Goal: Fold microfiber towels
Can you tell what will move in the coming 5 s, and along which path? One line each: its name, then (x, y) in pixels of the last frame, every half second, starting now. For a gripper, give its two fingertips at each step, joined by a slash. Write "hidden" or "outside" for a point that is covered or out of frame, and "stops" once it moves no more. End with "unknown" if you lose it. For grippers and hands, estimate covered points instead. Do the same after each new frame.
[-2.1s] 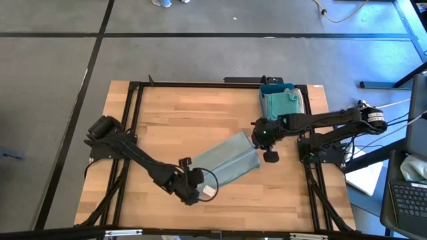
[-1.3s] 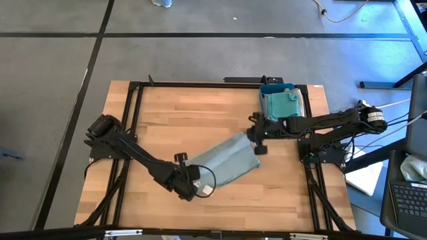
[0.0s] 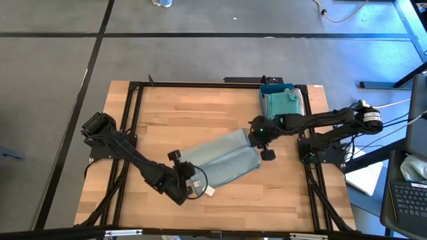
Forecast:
robot's left gripper: (192, 167)/(192, 167) (197, 184)/(197, 184) (198, 188)/(198, 188) stops
robot's right gripper: (250, 146)/(250, 145) (257, 153)/(257, 152) (260, 153)/(259, 152) (254, 156)/(253, 151) (254, 162)/(253, 156) (252, 160)/(251, 154) (253, 160)/(252, 159) (253, 164)/(252, 158) (256, 165)/(255, 156) (255, 161)/(254, 157) (255, 162)/(255, 161)

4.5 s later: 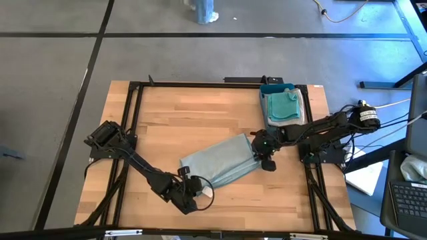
robot's left gripper: (199, 189)/(199, 189) (198, 188)/(198, 188) (198, 189)/(198, 189) (198, 189)/(198, 189) (198, 189)/(198, 189) (201, 189)/(201, 189) (202, 191)/(202, 191) (201, 193)/(201, 193) (197, 188)/(198, 195) (182, 160)/(184, 168) (182, 157)/(183, 164)
robot's right gripper: (255, 161)/(254, 157) (255, 162)/(255, 161) (256, 166)/(255, 161) (256, 167)/(255, 161) (254, 163)/(254, 162) (259, 152)/(259, 152) (261, 163)/(261, 162) (260, 165)/(259, 160) (261, 167)/(259, 161) (258, 164)/(256, 158) (242, 170)/(239, 164)

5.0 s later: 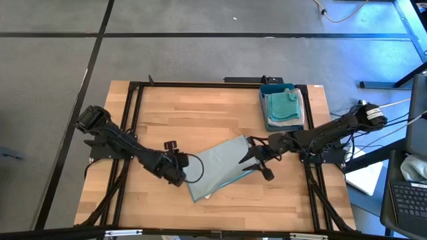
light blue microfiber towel: (219, 167) (219, 167) (220, 166) (222, 165) (222, 163) (214, 163) (206, 165) stops
robot's left gripper: (182, 157)/(183, 164) (192, 160)/(193, 167) (190, 172)/(191, 180) (195, 179)/(197, 186) (200, 183)/(202, 191) (204, 179)/(206, 186) (206, 183)/(208, 191) (205, 189)/(205, 198) (179, 187)/(176, 193) (174, 190)/(168, 192) (182, 193)/(176, 194)
robot's right gripper: (242, 170)/(239, 164) (234, 159)/(235, 153) (233, 155)/(235, 150) (236, 153)/(239, 148) (231, 143)/(233, 137) (210, 142)/(211, 136) (196, 149)/(195, 143) (201, 152)/(199, 146) (223, 182)/(219, 176) (216, 195)/(214, 187) (209, 199)/(209, 191)

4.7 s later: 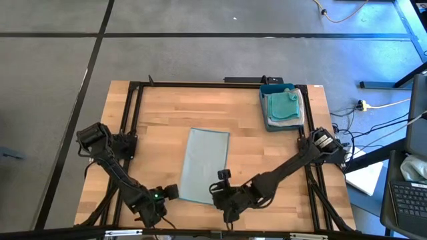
robot's left gripper: (177, 191)/(171, 193) (185, 192)/(179, 194) (183, 194)/(178, 196) (189, 190)/(184, 193) (187, 190)/(183, 192) (187, 190)/(183, 193) (183, 196)/(182, 197) (185, 197)/(185, 197) (194, 187)/(194, 187) (196, 179)/(196, 179) (196, 178)/(196, 178)
robot's right gripper: (213, 198)/(212, 190) (208, 201)/(208, 193) (211, 203)/(211, 196) (212, 203)/(211, 195) (213, 202)/(212, 195) (213, 203)/(212, 195) (213, 204)/(213, 197) (216, 206)/(216, 198) (217, 208)/(217, 201) (218, 209)/(218, 197) (215, 203)/(216, 191)

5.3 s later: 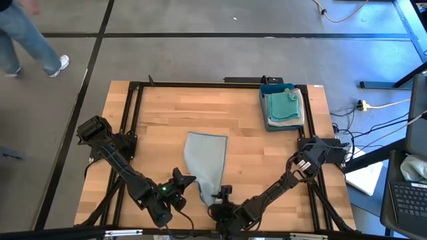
light blue microfiber towel: (205, 165) (205, 165) (205, 161) (204, 152) (204, 148) stops
robot's left gripper: (196, 178)/(196, 178) (195, 179)/(195, 179) (197, 162)/(197, 162) (189, 133)/(189, 133) (188, 137)/(188, 137) (187, 137)/(187, 137) (184, 137)/(184, 137) (181, 130)/(181, 130) (184, 128)/(184, 128) (183, 130)/(183, 133) (184, 141)/(184, 147)
robot's right gripper: (211, 206)/(212, 195) (210, 204)/(212, 193) (206, 201)/(209, 189) (209, 198)/(211, 187) (202, 172)/(205, 162) (198, 164)/(199, 157) (196, 163)/(196, 162) (218, 144)/(218, 143) (213, 150)/(214, 149) stops

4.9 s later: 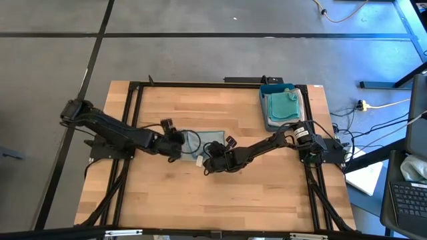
light blue microfiber towel: (202, 147) (201, 150) (200, 154) (199, 158) stops
robot's left gripper: (181, 129)/(182, 134) (184, 156)/(184, 162) (185, 157)/(184, 162) (178, 166)/(177, 171) stops
robot's right gripper: (215, 151)/(216, 150) (215, 151)/(215, 150) (215, 154)/(216, 152) (206, 162)/(208, 150) (203, 170)/(201, 159) (200, 169)/(196, 160) (204, 170)/(199, 161) (204, 171)/(199, 163) (202, 169)/(196, 161) stops

